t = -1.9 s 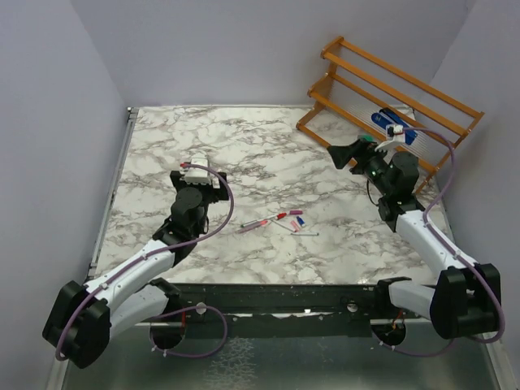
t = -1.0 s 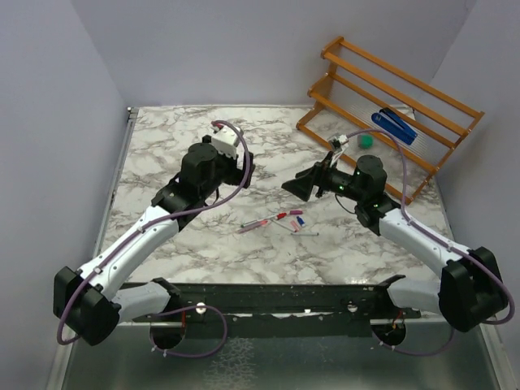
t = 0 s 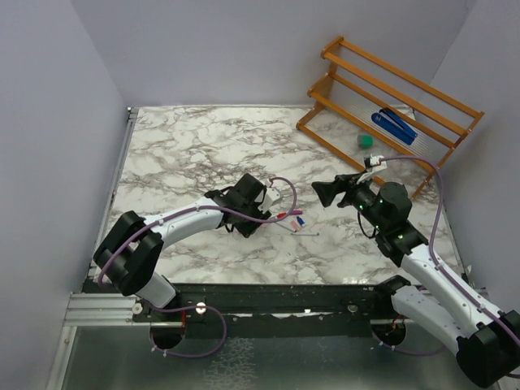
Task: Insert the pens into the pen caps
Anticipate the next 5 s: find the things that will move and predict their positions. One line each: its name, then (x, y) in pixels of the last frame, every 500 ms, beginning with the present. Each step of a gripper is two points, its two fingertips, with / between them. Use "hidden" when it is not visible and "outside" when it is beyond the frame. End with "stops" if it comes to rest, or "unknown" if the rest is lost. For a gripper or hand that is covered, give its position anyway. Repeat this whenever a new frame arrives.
pink pen: hidden hidden (253, 227) (253, 227) hidden hidden (249, 201) (259, 198) (264, 196) (263, 195) (258, 193)
white pen with grey end: (259, 220) (259, 220) (259, 220) (259, 220) hidden hidden hidden (244, 198) (244, 198) (244, 198) hidden
robot's left gripper: (247, 223)/(254, 232) (247, 224)/(251, 229) (247, 229)/(249, 231) (247, 228)/(249, 230) (248, 228)/(250, 230) (250, 229)/(251, 229) (252, 205)/(252, 206) (256, 205)/(257, 205) (262, 204)/(262, 205) (262, 203)/(263, 203) (261, 204)/(268, 212)
robot's right gripper: (314, 182)/(335, 176) (312, 187)/(333, 181) (312, 187)/(333, 182) (311, 187)/(333, 181) (311, 187)/(333, 182) (311, 189)/(332, 183) (306, 198)/(324, 192) (281, 200)/(291, 192) (268, 196)/(275, 187) (261, 194)/(262, 194) (254, 192)/(254, 191)

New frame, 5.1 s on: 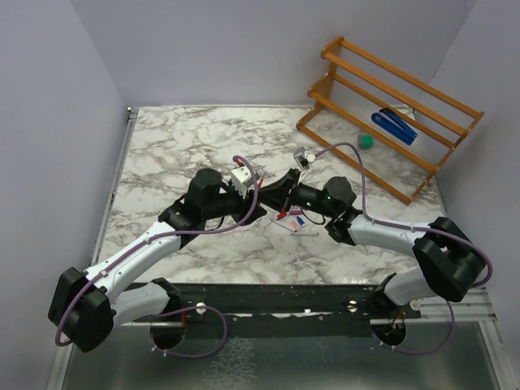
pink pen: (258, 193) (252, 190) (247, 189) (243, 193) stops
white pen with blue tip: (305, 234) (305, 234) (305, 234) hidden hidden hidden hidden (295, 223) hidden hidden hidden
robot's left gripper: (261, 205)/(267, 211) (259, 204)/(261, 206) (252, 203)/(254, 204) (249, 204)/(250, 205) stops
robot's right gripper: (252, 193)/(252, 192) (249, 194)/(256, 183) (280, 202)/(305, 197) (283, 233)/(310, 231) (282, 233)/(309, 232) (276, 224)/(302, 224) (269, 217)/(295, 216) (281, 215)/(306, 212) (289, 220)/(301, 217) (288, 226)/(294, 223) (288, 228)/(293, 225)

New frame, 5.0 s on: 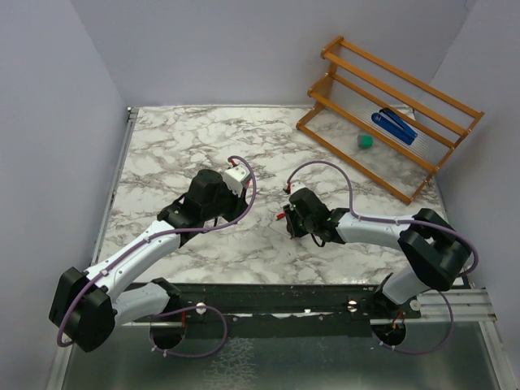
robot's left gripper: (248, 206)/(249, 207) (248, 206)/(249, 207) (248, 206)/(249, 207) (253, 209)/(255, 210) (259, 211)/(260, 212) (259, 211)/(261, 212) (259, 211)/(260, 212) (257, 209)/(258, 211) (251, 203)/(252, 205) (249, 201)/(251, 203) (249, 199)/(250, 200)
robot's right gripper: (288, 228)/(293, 225) (287, 227)/(290, 226) (291, 206)/(293, 205) (327, 195)/(329, 193) (313, 208)/(314, 206) (323, 224)/(326, 216) (319, 187)/(339, 165) (306, 179)/(323, 198) (343, 90)/(357, 115) (322, 171)/(329, 195) (328, 205)/(329, 221)

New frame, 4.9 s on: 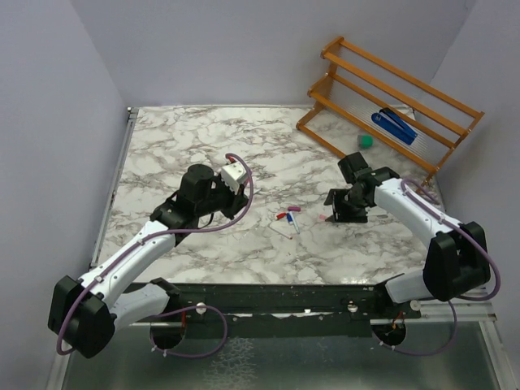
pink pen: (243, 191) (244, 191) (245, 191) (246, 190) (246, 191) (251, 188) (256, 188) stops
pink pen cap: (323, 218) (323, 218) (323, 218) (323, 218) (326, 204) (307, 171) (276, 162) (263, 165) (262, 166) (262, 172) (262, 177)
robot's left gripper: (249, 199)/(250, 200) (249, 200)/(251, 202) (250, 202)/(251, 204) (249, 203)/(251, 204) (250, 203)/(252, 205) (257, 206)/(258, 207) (267, 207)/(268, 208) stops
robot's right gripper: (328, 205)/(329, 220) (329, 207)/(329, 220) (329, 210)/(330, 222) (327, 218)/(327, 223) (329, 213)/(330, 214) (307, 161)/(308, 162) (277, 154)/(277, 154) (262, 158)/(263, 157) (263, 159)/(264, 158) (261, 167)/(262, 166) (265, 170)/(265, 169)

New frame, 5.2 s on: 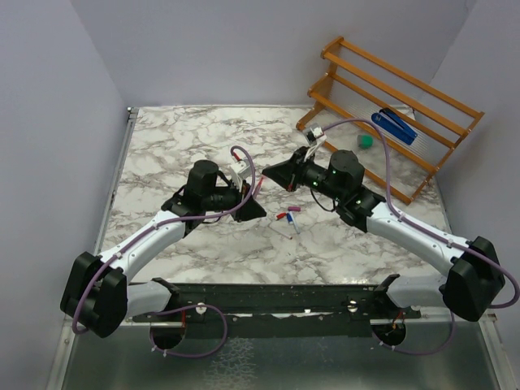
pink pen: (256, 191) (255, 190) (249, 192) (249, 186) (248, 184) (246, 184) (242, 184) (239, 183) (237, 185) (235, 189) (233, 189)
pink pen cap: (262, 178) (258, 180) (253, 182) (253, 176) (251, 173) hidden hidden hidden hidden hidden hidden
robot's left gripper: (265, 211)/(266, 212) (264, 210)/(265, 211) (258, 207)/(259, 208) (260, 198)/(261, 199) (257, 193)/(258, 195) (253, 194)/(254, 196) (246, 192)/(248, 194) (245, 191)/(246, 193) (242, 189)/(244, 191) (237, 204)/(238, 206) (234, 200)/(236, 201)
robot's right gripper: (265, 170)/(265, 170) (259, 173)/(260, 173) (253, 176)/(254, 176) (253, 172)/(253, 172) (250, 171)/(251, 170) (245, 175)/(245, 175) (243, 177)/(243, 176) (241, 177)/(242, 176) (238, 176)/(239, 175) (238, 187)/(238, 186) (235, 184)/(235, 184)

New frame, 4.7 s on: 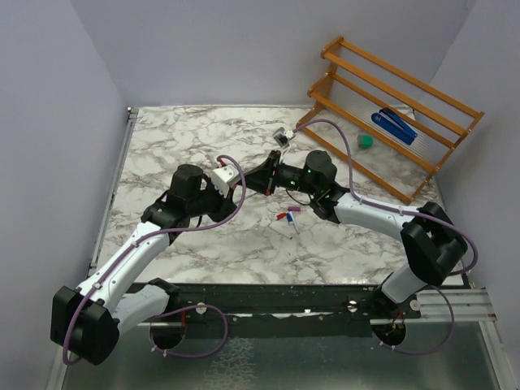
pink pen: (234, 189) (232, 188) hidden hidden hidden hidden hidden hidden (237, 175) stops
robot's left gripper: (236, 203)/(237, 204) (233, 199)/(235, 201) (228, 206)/(230, 207) (225, 204)/(227, 205) (232, 154)/(234, 156) (242, 152)/(244, 153) (235, 176)/(237, 177) (228, 189)/(230, 190) stops
robot's right gripper: (237, 186)/(237, 185) (234, 184)/(234, 184) (229, 189)/(229, 188) (226, 186)/(227, 186) (235, 204)/(244, 198) (264, 191)/(276, 185) (272, 198)/(284, 192) (271, 199)/(283, 193) (271, 201)/(283, 194) stops

